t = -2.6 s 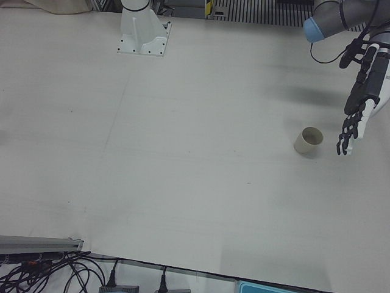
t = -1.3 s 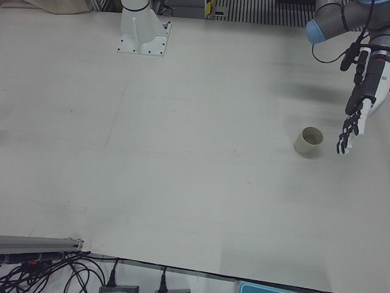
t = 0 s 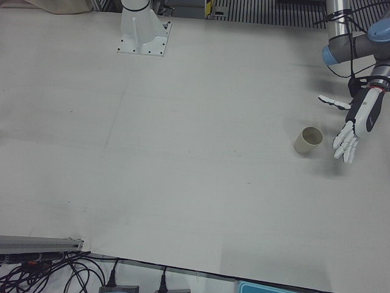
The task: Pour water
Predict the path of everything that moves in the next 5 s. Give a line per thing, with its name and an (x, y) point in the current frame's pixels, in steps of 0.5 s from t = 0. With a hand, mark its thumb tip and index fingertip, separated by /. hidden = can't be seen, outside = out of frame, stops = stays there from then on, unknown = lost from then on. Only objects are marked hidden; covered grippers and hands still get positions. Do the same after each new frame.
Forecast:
right robot hand: (319, 96)/(335, 147) (318, 108)/(331, 161) (318, 114)/(333, 169) (319, 116)/(336, 170) (316, 118)/(331, 169) (312, 120)/(325, 169) (307, 121)/(319, 169) (302, 122)/(309, 167) (297, 122)/(301, 164) (298, 121)/(300, 155) (299, 120)/(299, 145)

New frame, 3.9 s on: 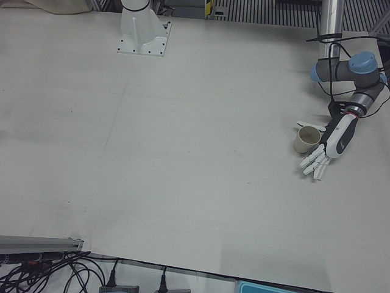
beige cup: (307, 139) (308, 138) (308, 136) (307, 138) (307, 138) (310, 136) (313, 135) (313, 133) (286, 130) (257, 125) (206, 109)
right robot hand: (297, 123)/(301, 166) (298, 121)/(300, 157) (298, 120)/(299, 147) (299, 128)/(298, 147) (300, 131)/(297, 147) (303, 129)/(300, 146) (306, 128)/(303, 145) (306, 127)/(302, 143) (282, 123)/(276, 139) (256, 118)/(246, 134) (208, 103)/(196, 119)

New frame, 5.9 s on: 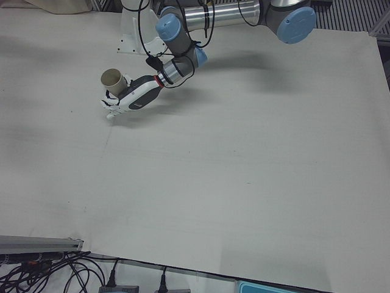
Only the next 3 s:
beige cup: (115, 82) (106, 78) (107, 80) (143, 101) (190, 115) (242, 126) (276, 139)
right robot hand: (124, 76)/(107, 92) (116, 71)/(98, 88) (117, 72)/(98, 89) (151, 92)/(133, 110) (194, 107)/(179, 125) (240, 120)/(230, 136) (267, 132)/(264, 148)

